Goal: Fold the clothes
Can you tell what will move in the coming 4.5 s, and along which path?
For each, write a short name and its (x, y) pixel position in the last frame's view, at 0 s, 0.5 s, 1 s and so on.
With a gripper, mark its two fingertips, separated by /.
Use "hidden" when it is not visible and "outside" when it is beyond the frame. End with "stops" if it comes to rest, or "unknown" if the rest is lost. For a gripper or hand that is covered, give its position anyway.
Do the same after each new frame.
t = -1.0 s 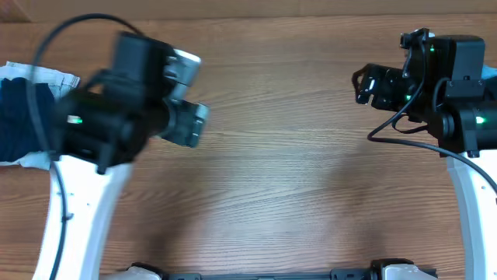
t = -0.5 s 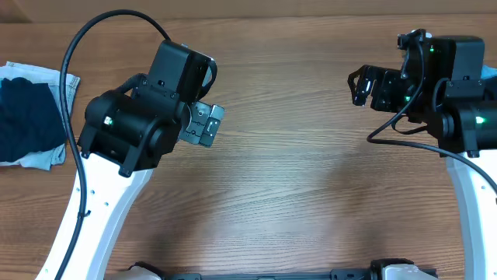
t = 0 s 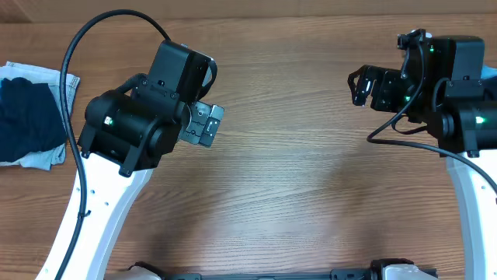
robot's left gripper: (155, 97)/(205, 115) (155, 97)/(205, 115) (155, 97)/(205, 116) (155, 98)/(205, 116) (155, 98)/(204, 116) (152, 99)/(202, 118) (114, 110)/(165, 112) (135, 166)/(178, 169) (139, 174)/(181, 176) (139, 174)/(181, 176)
robot's right gripper: (349, 80)/(391, 84) (360, 70)/(404, 73) (363, 132)/(406, 134) (354, 168)/(392, 167) stops

